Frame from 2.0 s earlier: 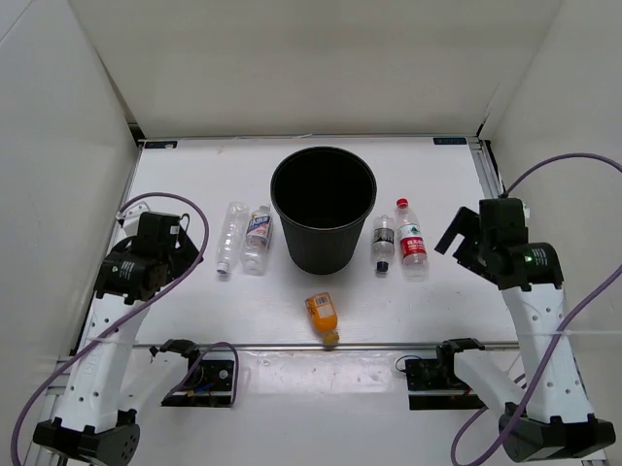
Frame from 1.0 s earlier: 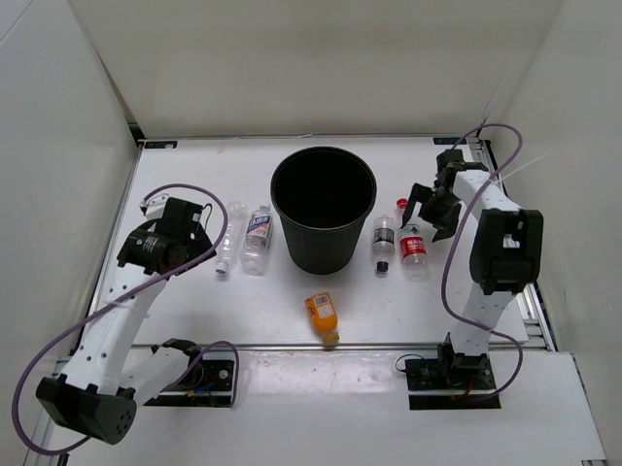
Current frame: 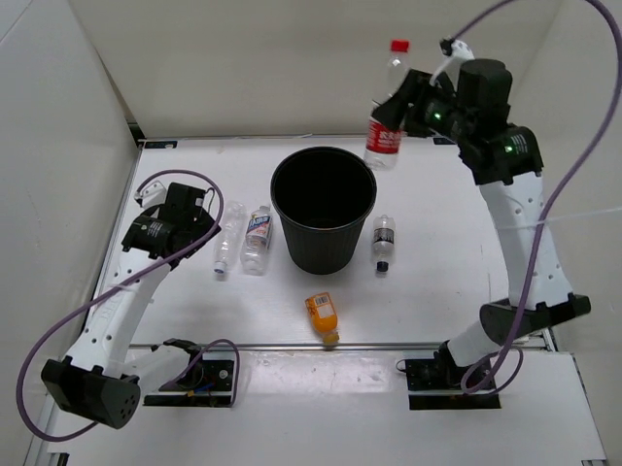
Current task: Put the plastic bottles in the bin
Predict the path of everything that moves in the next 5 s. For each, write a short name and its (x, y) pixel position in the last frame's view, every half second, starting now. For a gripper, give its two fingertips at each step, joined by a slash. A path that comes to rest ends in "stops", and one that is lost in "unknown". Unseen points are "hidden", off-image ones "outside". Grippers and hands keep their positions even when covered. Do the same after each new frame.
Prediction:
red-label bottle with red cap: (389, 108) (339, 181) (328, 211) (326, 212) (326, 212) (326, 212) (333, 212) stops
small black-label bottle: (383, 244) (383, 244) (383, 244) (387, 244) (416, 195) (323, 184) (324, 221) hidden hidden hidden hidden
clear unlabelled bottle: (229, 239) (229, 239) (231, 239) (231, 239) (229, 239) (228, 238) (227, 239) (228, 239) (260, 220) (300, 193) (306, 199)
robot's left gripper: (179, 255)/(208, 231) (179, 247)/(208, 224) (175, 257)/(204, 233) (180, 257)/(210, 235) (189, 256)/(217, 234) (198, 250)/(225, 230) (204, 232)/(232, 217) (217, 232)/(243, 219) (211, 213)/(227, 202) (264, 113)/(283, 102) (282, 127)/(318, 121)
robot's right gripper: (374, 112)/(395, 116) (331, 153)/(364, 154) (395, 191)/(426, 204) (377, 232)/(399, 242) (406, 180)/(428, 189) (318, 133)/(353, 131) (351, 144)/(390, 140) (362, 171)/(402, 166) (369, 171)/(408, 167) (378, 179)/(416, 180) (391, 181)/(429, 184)

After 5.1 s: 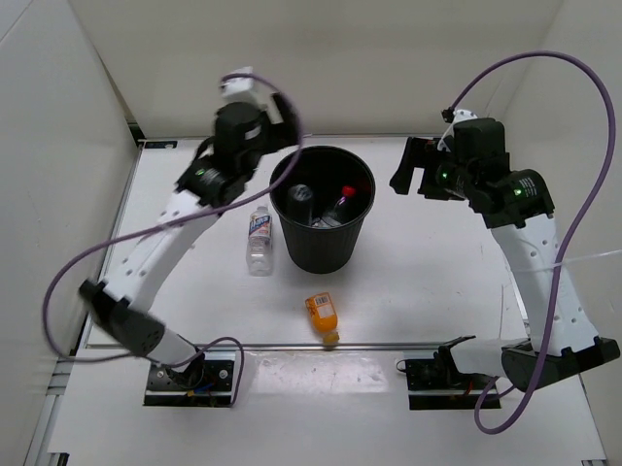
blue-label bottle with white cap: (259, 240) (259, 240) (259, 240) (255, 227) (258, 168) (311, 131) (321, 190) (320, 205) stops
orange bottle: (323, 317) (323, 317) (323, 317) (323, 317) (323, 317) (323, 317) (323, 317) (322, 316) (321, 306) (314, 269) (328, 192)
robot's left gripper: (260, 127)/(296, 119) (222, 230)/(249, 219) (243, 234)/(267, 224) (254, 243)/(272, 233) (223, 154)/(246, 142) (312, 135)/(340, 138) (270, 128)/(310, 132) (178, 194)/(217, 185) (169, 223)/(208, 214) (158, 234)/(198, 224) (161, 257)/(198, 242)
robot's right gripper: (392, 181)/(430, 185) (386, 183)/(422, 186) (385, 186)/(422, 190) (386, 191)/(422, 194) (385, 194)/(421, 198) (386, 203)/(421, 209) (382, 242)/(414, 247) (334, 327)/(361, 312) (304, 312)/(332, 298) (312, 329)/(332, 316) (325, 158)/(351, 156)

